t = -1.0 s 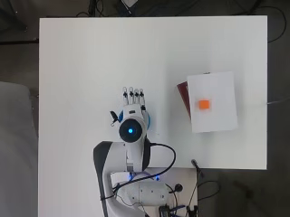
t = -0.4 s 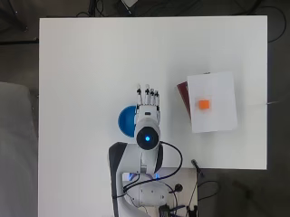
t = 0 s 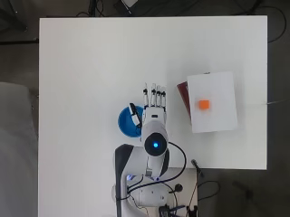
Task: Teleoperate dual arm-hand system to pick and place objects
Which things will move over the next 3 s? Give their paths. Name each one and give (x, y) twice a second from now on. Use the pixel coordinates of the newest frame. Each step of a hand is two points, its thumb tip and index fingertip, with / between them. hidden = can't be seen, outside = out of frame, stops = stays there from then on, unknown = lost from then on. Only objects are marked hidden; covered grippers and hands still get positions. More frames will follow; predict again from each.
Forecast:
orange cube: (204, 104) (204, 104) (201, 105) (197, 106) (180, 110) (145, 117) hidden
white five-fingered robot hand: (131, 104)/(145, 83) (185, 99)/(206, 96) (193, 99)/(211, 99) (190, 99)/(202, 99) (174, 103)/(181, 102) (139, 114)/(143, 107) (127, 115)/(131, 104)

